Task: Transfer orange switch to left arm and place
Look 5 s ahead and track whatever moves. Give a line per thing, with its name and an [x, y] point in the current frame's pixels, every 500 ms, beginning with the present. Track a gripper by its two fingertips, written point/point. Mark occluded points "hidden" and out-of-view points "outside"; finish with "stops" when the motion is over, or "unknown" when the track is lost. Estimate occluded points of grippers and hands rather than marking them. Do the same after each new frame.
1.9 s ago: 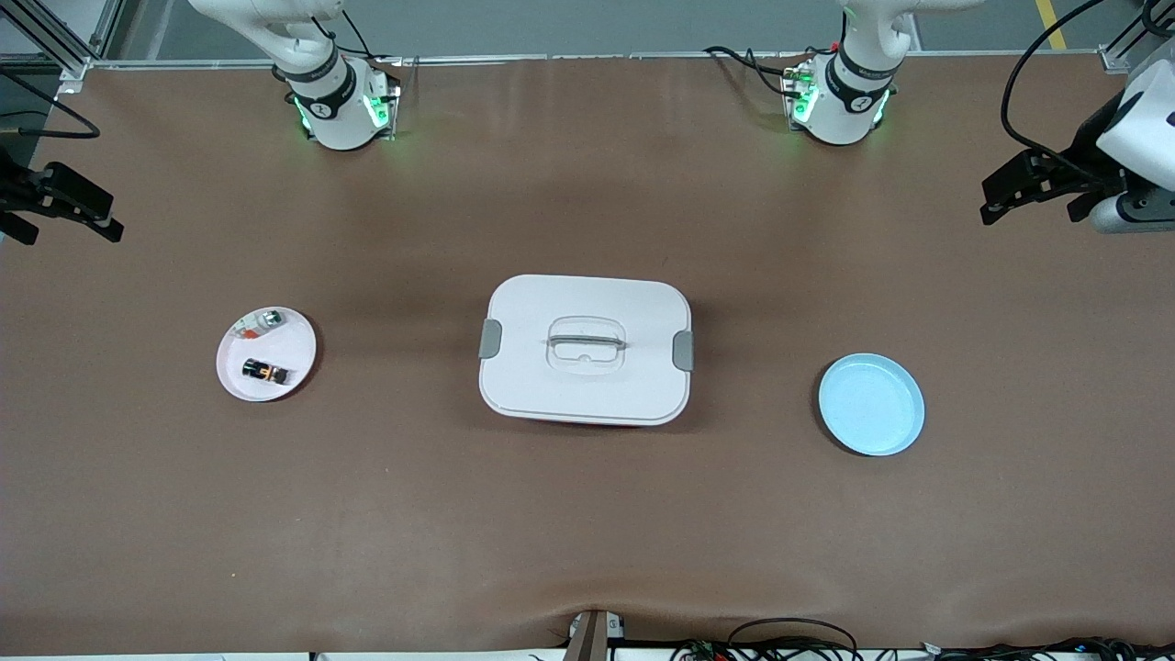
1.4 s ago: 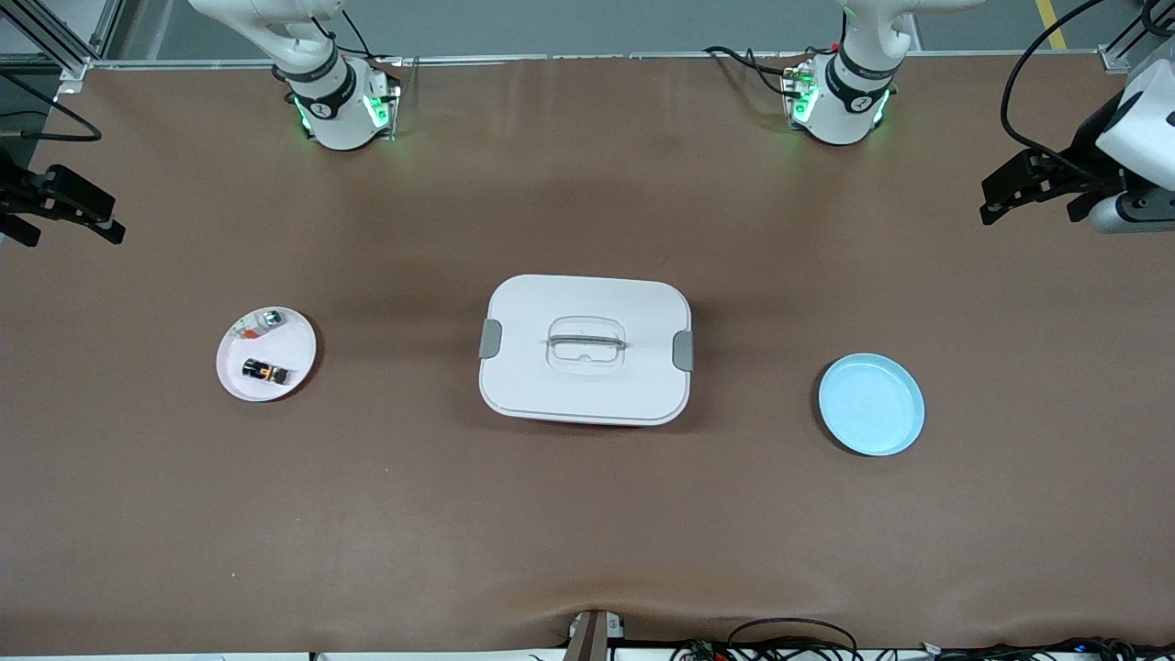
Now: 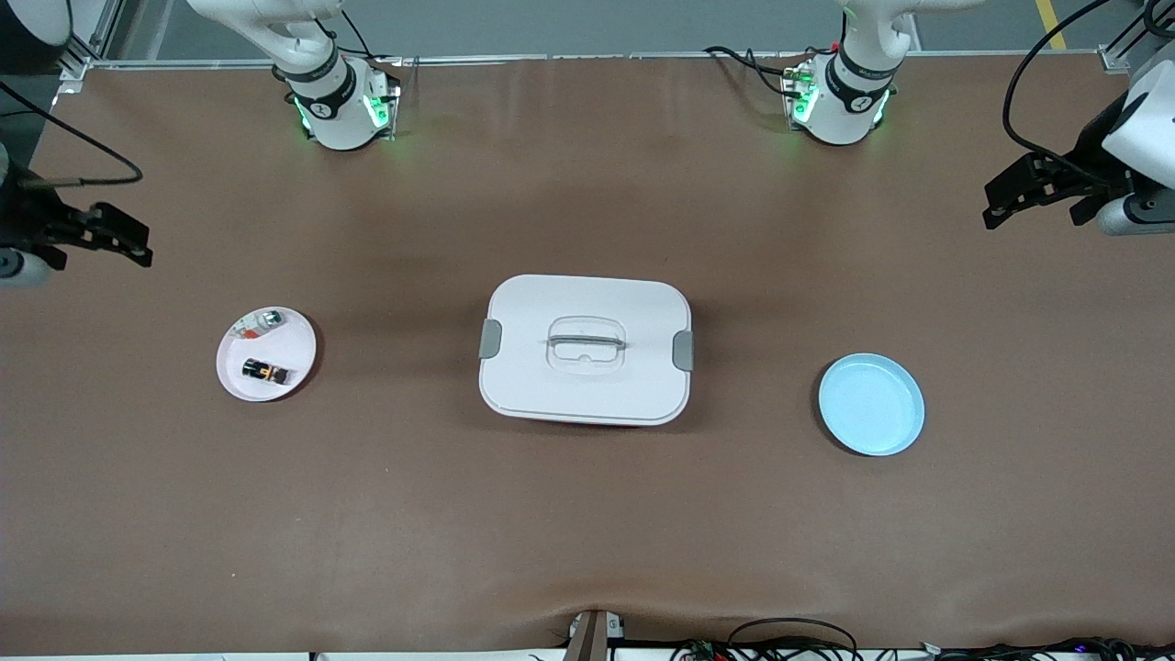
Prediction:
robot's right gripper: [68, 263]/[147, 260] [122, 318]/[189, 317] [174, 348]/[231, 354] [198, 362]/[248, 375] [217, 369]/[264, 383] [222, 369]/[270, 381] [230, 366]/[277, 379] [237, 363]/[282, 376] [240, 363]/[283, 375] [246, 364]/[280, 374] [241, 352]/[275, 362]

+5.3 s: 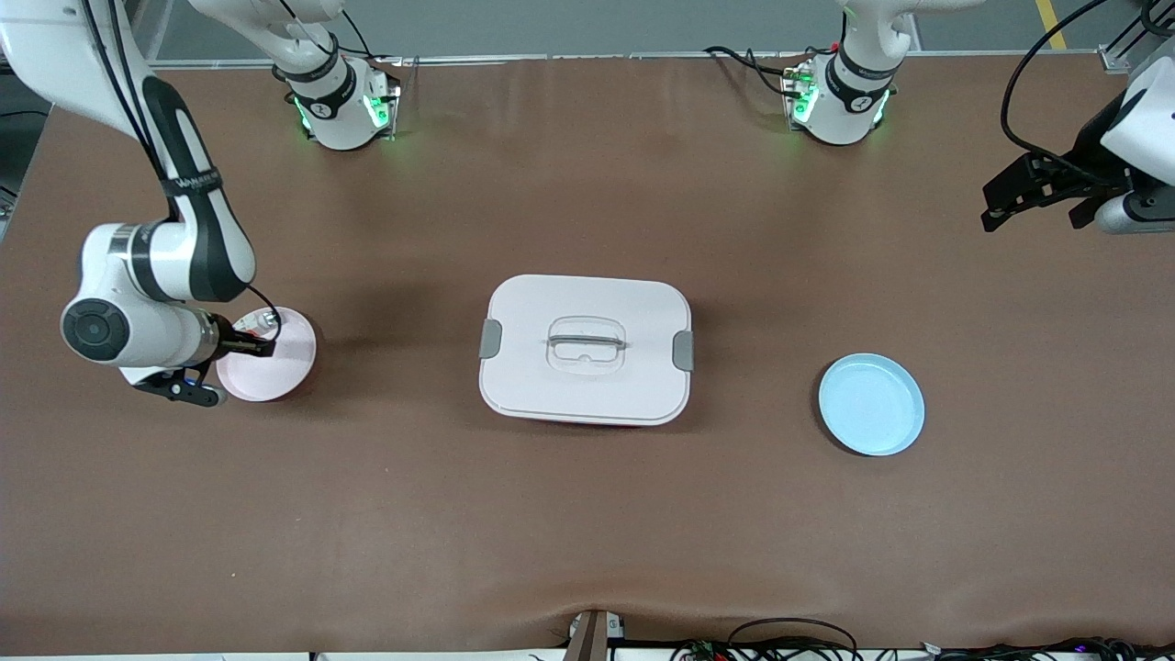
black and orange switch: [253, 343] [315, 297] [377, 250] [461, 216] [568, 207] [637, 209] [665, 215] stops
robot's left gripper: [988, 225]/[1068, 222] [988, 225]/[1068, 222] [955, 219]/[1031, 218] [922, 204]/[989, 214] [888, 216]/[944, 233] [867, 222]/[923, 239] [807, 212]/[866, 236] [767, 196]/[821, 221] [708, 185]/[761, 205] [678, 185]/[731, 201] [659, 185]/[712, 200]
robot's right gripper: [226, 333]/[264, 343] [218, 273]/[264, 285] [314, 220]/[356, 242] [451, 180]/[486, 212] [561, 172]/[587, 213] [637, 171]/[655, 216] [671, 179]/[685, 224] stops

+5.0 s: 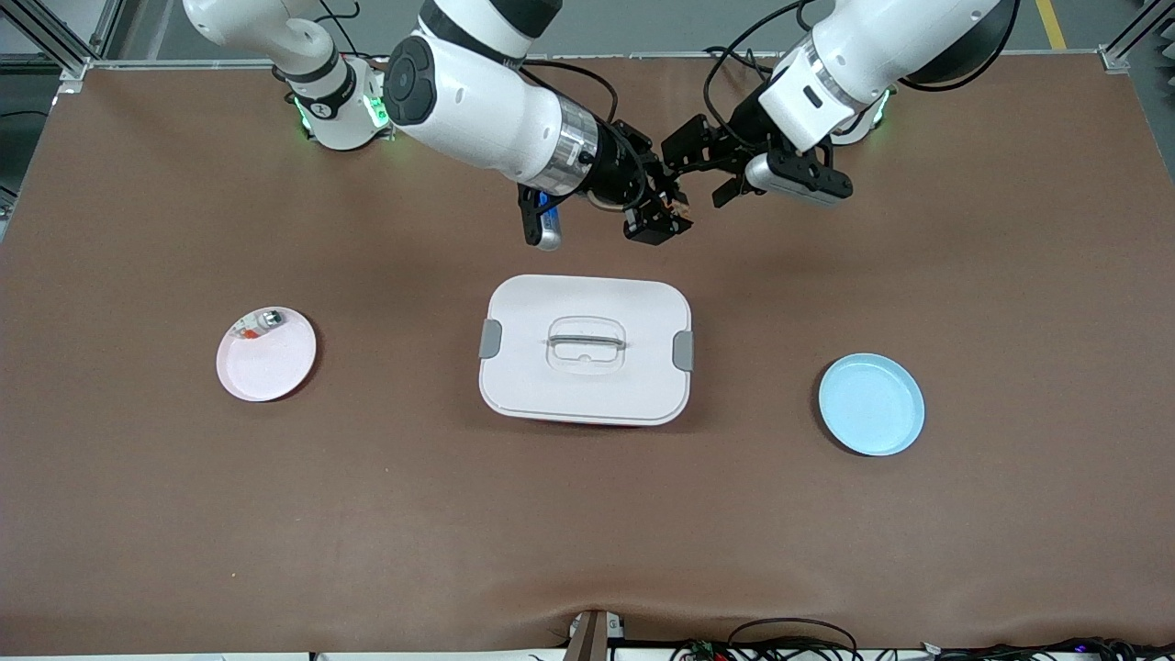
black and orange switch: [672, 217] [672, 217] [672, 217] [673, 218] [674, 219] [678, 222] [702, 240] [764, 282] [832, 325] [884, 348] [907, 369]
robot's left gripper: [659, 184]/[712, 200] [657, 186]/[706, 200] [652, 193]/[693, 205] [655, 197]/[679, 204] [655, 197]/[679, 204] [656, 198]/[680, 206] [678, 218]/[704, 225] [748, 263]/[775, 271] [823, 311]/[847, 325] [882, 333]/[900, 353] [907, 361]/[919, 383]
robot's right gripper: [673, 179]/[685, 225] [673, 179]/[685, 225] [673, 179]/[685, 225] [675, 181]/[686, 227] [675, 181]/[686, 227] [671, 170]/[687, 231] [659, 183]/[672, 246] [580, 177]/[598, 241] [497, 178]/[526, 232] [396, 188]/[436, 220] [259, 239]/[316, 246]

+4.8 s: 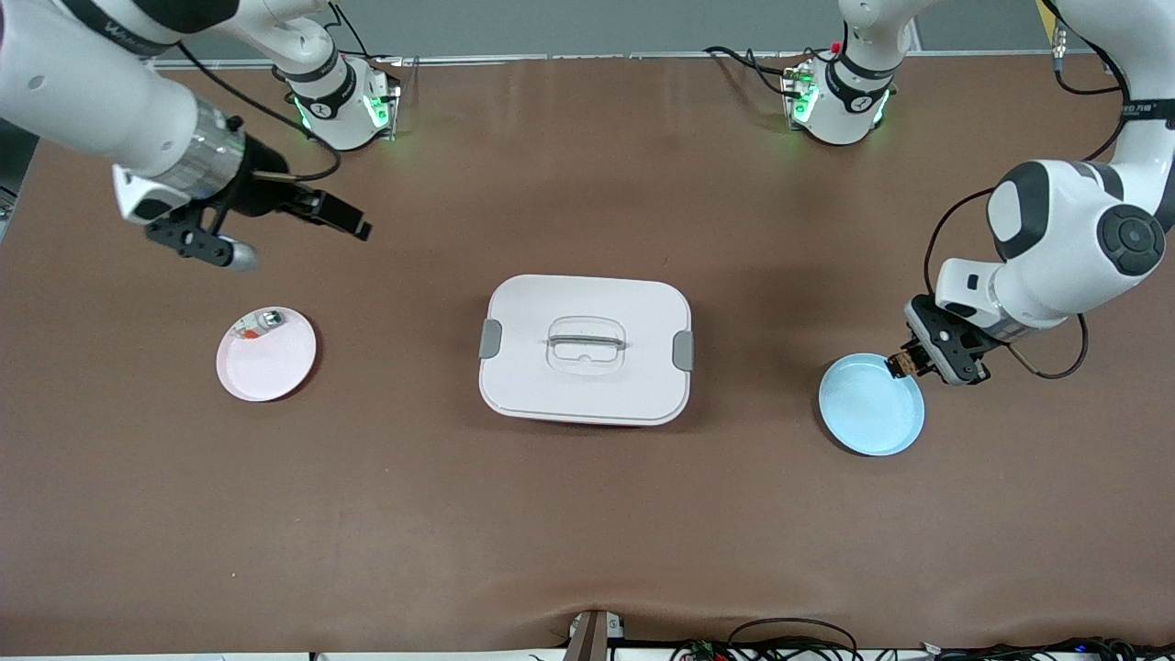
black and orange switch: [907, 362] [907, 383] [898, 385] [882, 398] stops
robot's left gripper: [907, 350]/[921, 372] [911, 376]/[917, 399] [905, 379]/[906, 401] [887, 394]/[887, 414] [883, 395]/[882, 415] [886, 389]/[885, 425] [905, 394]/[921, 441] [904, 366]/[939, 415] [895, 326]/[958, 357] [916, 336]/[991, 343] [987, 343]/[1067, 343]
robot's right gripper: [313, 217]/[365, 233] [159, 267]/[219, 267] [114, 270]/[180, 273] [88, 270]/[156, 273] [70, 268]/[138, 274] [54, 267]/[122, 274] [74, 270]/[142, 276] [83, 273]/[151, 278] [59, 263]/[129, 268] [52, 258]/[127, 257] [53, 257]/[129, 255]

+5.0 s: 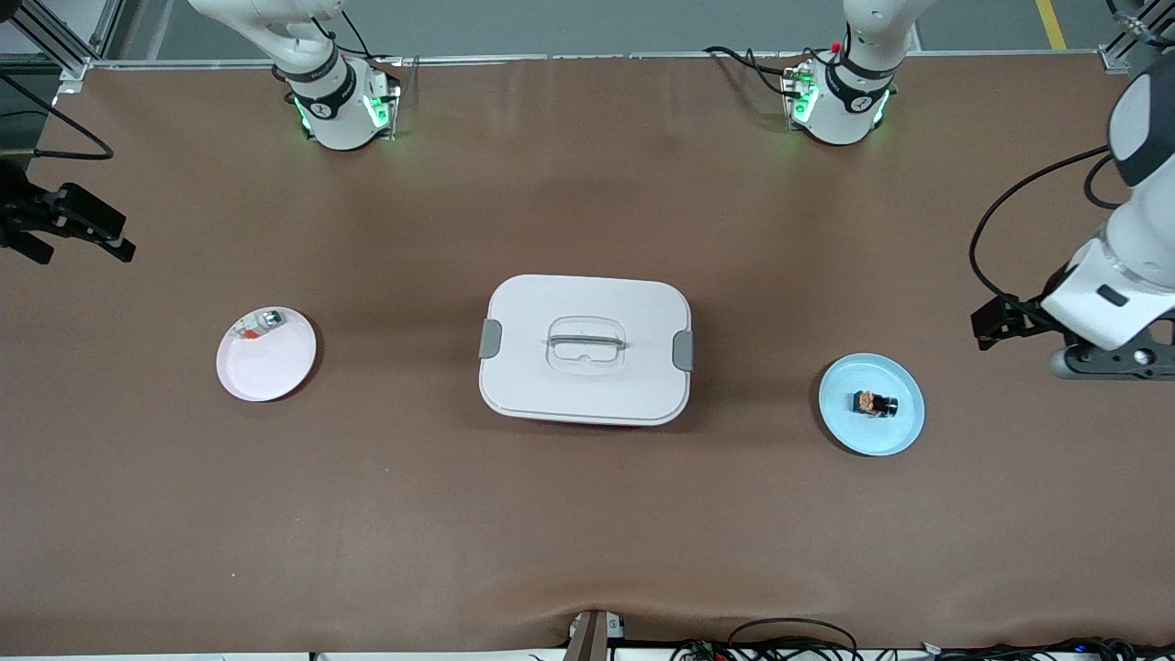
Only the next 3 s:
robot's left gripper: [984, 343]/[1063, 343] [1012, 312]/[1095, 308] [1027, 259]/[1108, 252] [1043, 220]/[1124, 215] [1017, 220]/[1097, 217] [999, 217]/[1079, 216] [999, 216]/[1079, 216]

